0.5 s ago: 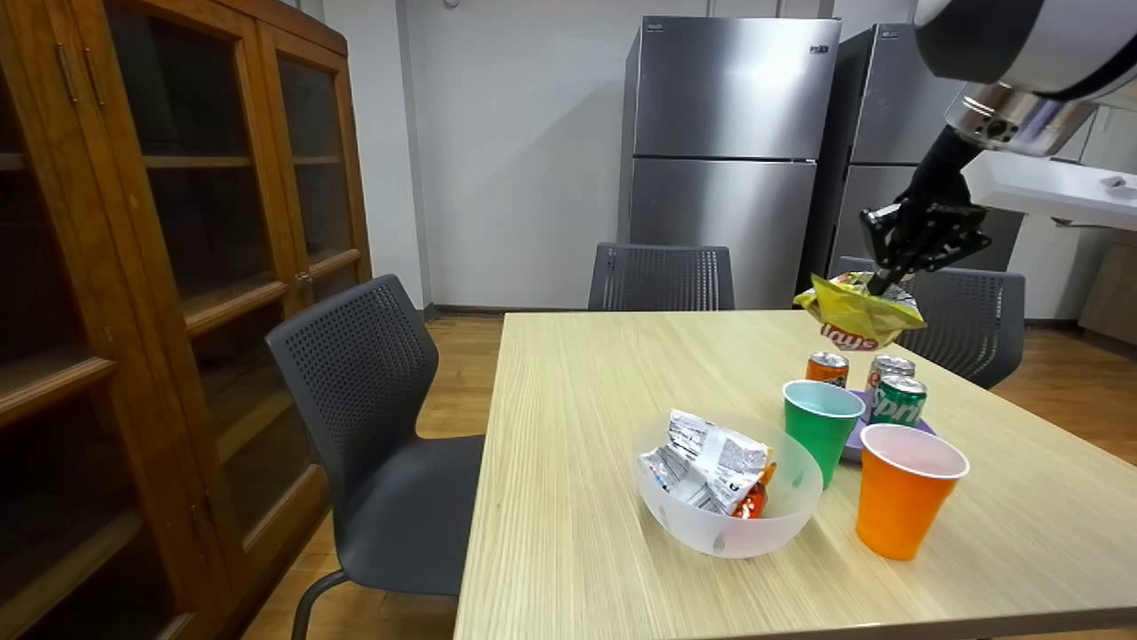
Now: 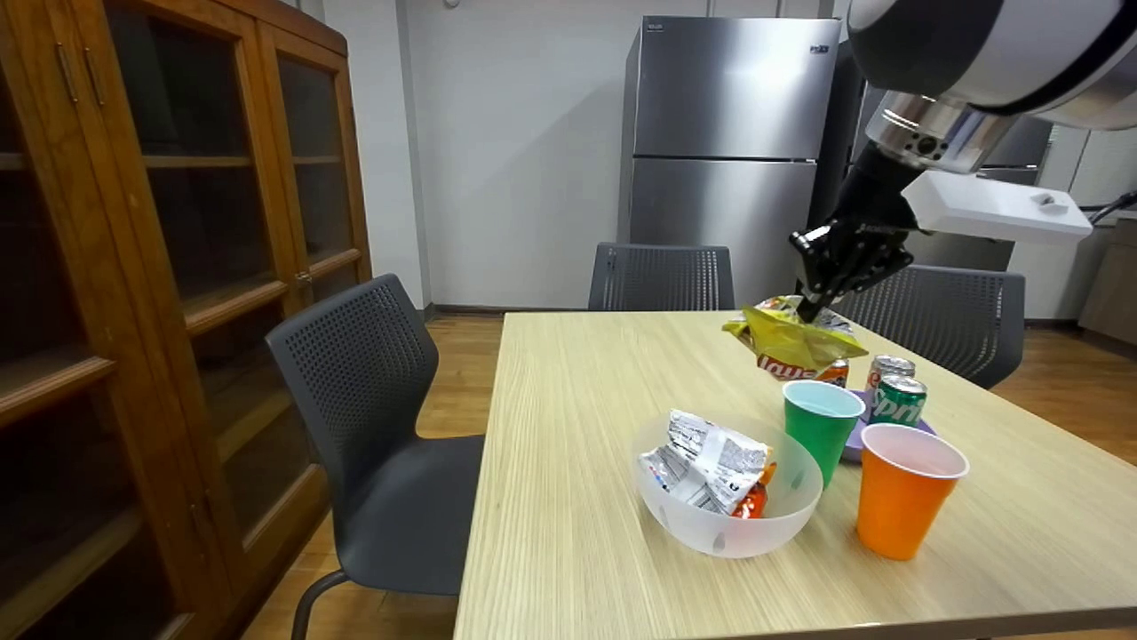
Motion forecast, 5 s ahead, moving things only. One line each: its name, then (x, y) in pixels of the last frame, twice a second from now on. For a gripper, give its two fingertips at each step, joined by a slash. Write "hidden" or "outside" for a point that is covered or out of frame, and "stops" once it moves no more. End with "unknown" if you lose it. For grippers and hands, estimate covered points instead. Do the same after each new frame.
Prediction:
yellow Lay's chip bag: (794, 338) (770, 377) (747, 416) (730, 441) (719, 455) stops
gripper: (807, 316)/(806, 316) (758, 353)/(757, 353) (740, 389)/(739, 390) (737, 412)/(737, 412) (719, 423)/(718, 423) (717, 436)/(716, 437) (715, 434)/(713, 435) (734, 427)/(704, 440) (758, 392)/(705, 409) (783, 345)/(726, 353) (844, 305)/(787, 307)

